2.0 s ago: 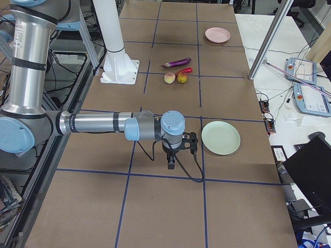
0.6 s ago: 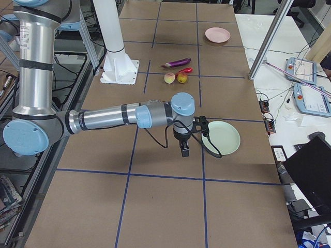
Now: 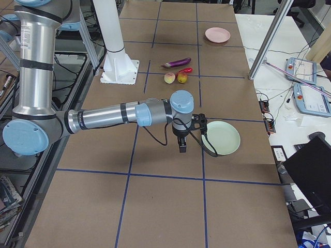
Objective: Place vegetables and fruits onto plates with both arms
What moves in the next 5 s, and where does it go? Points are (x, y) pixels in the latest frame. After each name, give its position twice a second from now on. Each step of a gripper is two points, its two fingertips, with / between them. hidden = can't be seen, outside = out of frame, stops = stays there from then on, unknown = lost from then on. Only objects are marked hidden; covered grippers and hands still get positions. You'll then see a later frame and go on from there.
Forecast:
red-yellow pomegranate: (182, 78) (182, 78) (182, 78) (182, 78) (182, 78) (182, 78) (183, 78) (195, 91) (211, 109) (221, 120) (225, 124)
robot's left gripper: outside/(184, 2) outside/(184, 2) outside/(184, 2) outside/(184, 2) outside/(185, 2) outside/(185, 3) (187, 5)/(185, 9) (188, 16)/(186, 19) (188, 29)/(188, 33) (184, 44)/(185, 49) (179, 55)/(182, 60)
robot's right gripper: (180, 134)/(182, 150) (185, 103)/(185, 117) (181, 76)/(179, 87) (183, 66)/(180, 75) (187, 68)/(183, 76) (186, 73)/(182, 80) (186, 74)/(183, 80) (194, 76)/(191, 83) (213, 95)/(212, 103) (227, 125)/(227, 134) (230, 131)/(229, 142)

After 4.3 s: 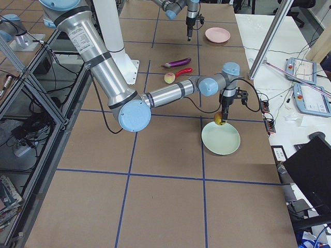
red-yellow pomegranate: (220, 119) (224, 123) (227, 126) (231, 130) (229, 135) (228, 139) (228, 142) stops
purple eggplant: (177, 63) (177, 63) (177, 63) (179, 61) (194, 48) (209, 34) (220, 26) (221, 29) (221, 32) stops
robot's left gripper: (187, 38)/(188, 42) (179, 51)/(182, 57) (180, 57)/(183, 63) (181, 60)/(183, 64) (202, 45)/(203, 47) (218, 26)/(219, 28) (223, 24)/(225, 26) (222, 23)/(226, 28) stops
robot's right gripper: (223, 114)/(223, 122) (229, 132)/(228, 141) (231, 125)/(231, 137) (223, 109)/(223, 122) (202, 87)/(200, 99) (186, 76)/(183, 87) (178, 74)/(174, 84) (172, 74)/(168, 83) (174, 70)/(169, 78) (176, 73)/(169, 80) (175, 75)/(169, 81)

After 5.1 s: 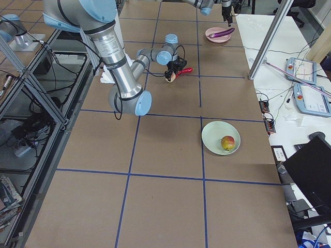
pale yellow-pink peach: (170, 77) (186, 85) (201, 93) (213, 111) (221, 127) stops
red chili pepper: (184, 72) (184, 72) (184, 72) (184, 72) (184, 72) (183, 72) (190, 67) (201, 56) (210, 47) (212, 40) (214, 34)
robot's left gripper: (223, 22)/(228, 27) (224, 24)/(229, 28) (215, 40)/(221, 43) (204, 51)/(210, 54) (195, 57)/(201, 60) (183, 66)/(188, 71) (182, 69)/(186, 73) (190, 67)/(191, 69) (214, 40)/(215, 42) (220, 26)/(221, 28) (218, 24)/(219, 26)
robot's right gripper: (175, 75)/(169, 81) (180, 73)/(175, 79) (202, 84)/(199, 91) (221, 112)/(220, 120) (225, 125)/(224, 134) (227, 122)/(226, 132) (228, 119)/(227, 130) (227, 118)/(226, 128) (226, 109)/(226, 121) (223, 102)/(223, 114) (223, 102)/(222, 114)

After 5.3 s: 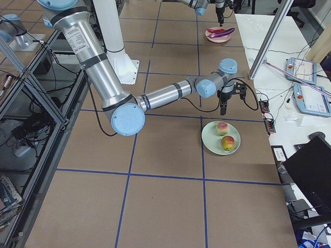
robot's left gripper: (218, 23)/(219, 27) (215, 21)/(217, 26) (216, 5)/(216, 10) outside outside outside outside outside outside outside outside
robot's right gripper: (222, 103)/(222, 115) (221, 110)/(221, 124) (217, 128)/(218, 144) (210, 140)/(213, 157) (202, 137)/(204, 155) (197, 138)/(199, 156) stops

